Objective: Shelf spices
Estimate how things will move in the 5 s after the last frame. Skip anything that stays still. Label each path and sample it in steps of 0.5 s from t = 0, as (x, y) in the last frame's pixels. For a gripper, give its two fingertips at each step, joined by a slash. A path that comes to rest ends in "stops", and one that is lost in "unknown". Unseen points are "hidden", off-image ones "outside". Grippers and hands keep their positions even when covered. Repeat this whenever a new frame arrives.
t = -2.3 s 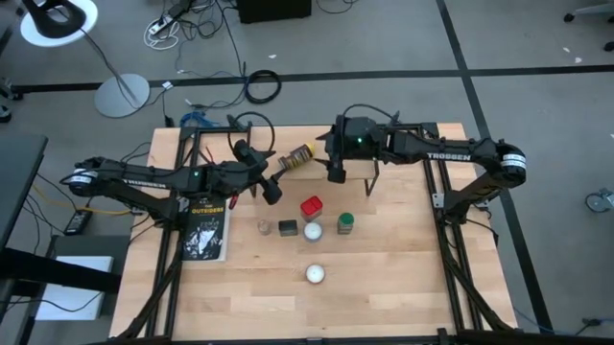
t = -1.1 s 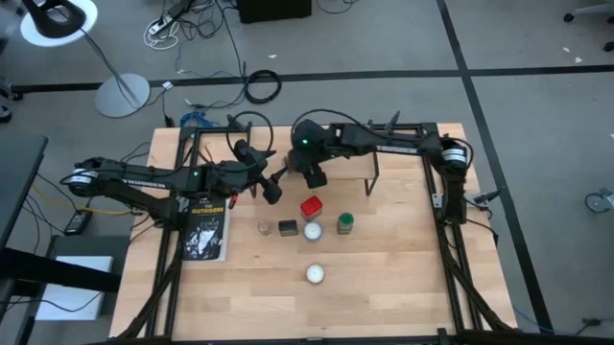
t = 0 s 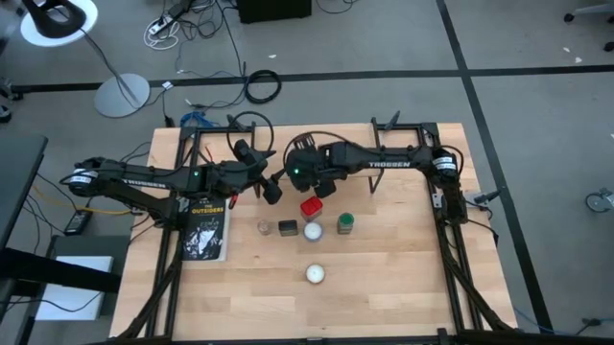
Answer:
yellow-lidded spice jar: hidden (326, 176) hidden (383, 261) (396, 260) (413, 256) (419, 253) (416, 255) (412, 254) (410, 250) (399, 250)
robot's right gripper: (309, 171)/(303, 159) (329, 181)/(321, 171) (348, 214)/(342, 201) (367, 260)/(363, 245) (392, 275)/(392, 260) (415, 266)/(417, 253) (420, 262)/(423, 249) (414, 266)/(417, 253) (415, 265)/(417, 250) (411, 261)/(413, 246) (398, 262)/(400, 247)

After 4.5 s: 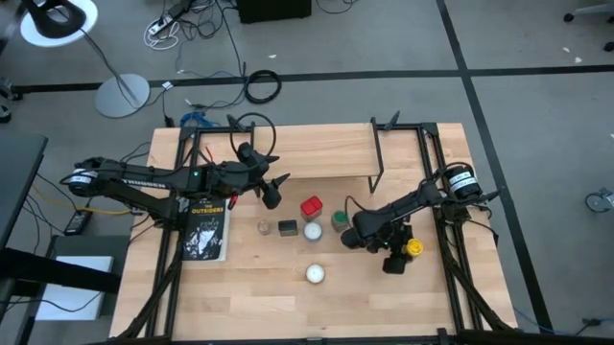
yellow-lidded spice jar: (410, 250) (399, 250) (396, 249) (393, 249) (390, 248) (382, 245) (380, 245) (376, 244) (373, 243) stops
robot's right gripper: (411, 261)/(413, 246) (398, 262)/(400, 247) (396, 262)/(397, 247) (393, 259)/(395, 244) (387, 260)/(388, 244) (377, 257)/(378, 241) (385, 253)/(385, 238) (379, 251)/(379, 230) (382, 256)/(382, 233) (379, 255)/(379, 232) (343, 228)/(343, 206)

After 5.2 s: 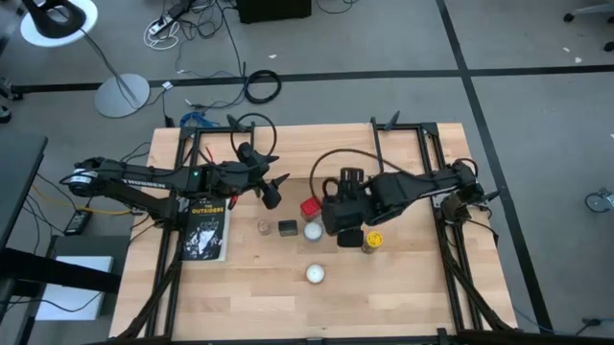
robot's left gripper: (279, 157)/(289, 173) (278, 157)/(289, 174) (276, 154)/(287, 170) (282, 158)/(293, 173) (304, 169)/(313, 184) (304, 165)/(313, 183) (279, 176)/(288, 194) (272, 215)/(274, 234) (261, 220)/(263, 235) (261, 216)/(266, 237) (266, 223)/(269, 235)
robot's right gripper: (336, 216)/(336, 197) (335, 187)/(335, 187) (372, 161)/(372, 161) (385, 181)/(385, 181) (349, 205)/(349, 205) (336, 205)/(336, 205) (391, 197)/(391, 197) (397, 203)/(398, 203) stops

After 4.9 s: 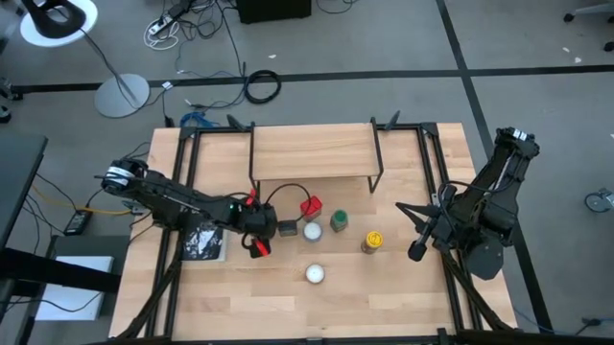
robot's left gripper: (266, 220)/(269, 236) (266, 226)/(268, 236) (265, 188)/(269, 199) (261, 132)/(266, 141) (264, 129)/(268, 137) (264, 123)/(269, 131) (265, 125)/(270, 132) (263, 124)/(270, 134) (264, 119)/(271, 130) (281, 129)/(285, 143) (289, 185)/(293, 201)

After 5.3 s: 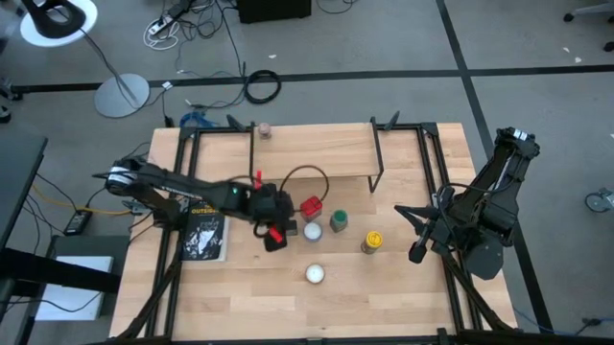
black spice tin: (288, 228) (288, 228) (288, 228) (292, 221) (300, 174) (291, 136) (287, 127) stops
robot's left gripper: (285, 211)/(288, 227) (282, 213)/(287, 233) (285, 221)/(288, 238) (288, 224)/(289, 232) (294, 171)/(295, 180) (285, 131)/(286, 139) (282, 121)/(284, 129) stops

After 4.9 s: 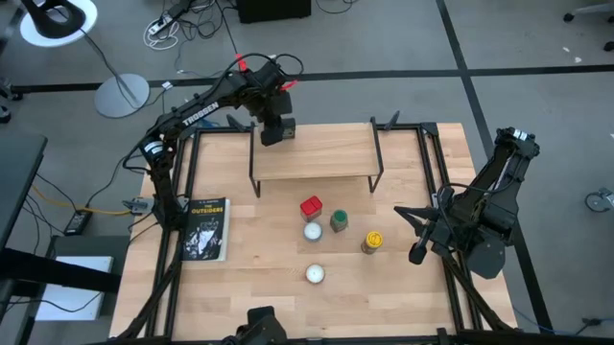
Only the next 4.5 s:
robot's left gripper: (281, 123)/(283, 131) (281, 122)/(283, 131) (284, 120)/(285, 129) (286, 115)/(288, 125) (300, 120)/(301, 131) (309, 177)/(311, 196) (307, 194)/(314, 213) (307, 199)/(315, 218) (308, 201)/(317, 221) (310, 203)/(315, 215)

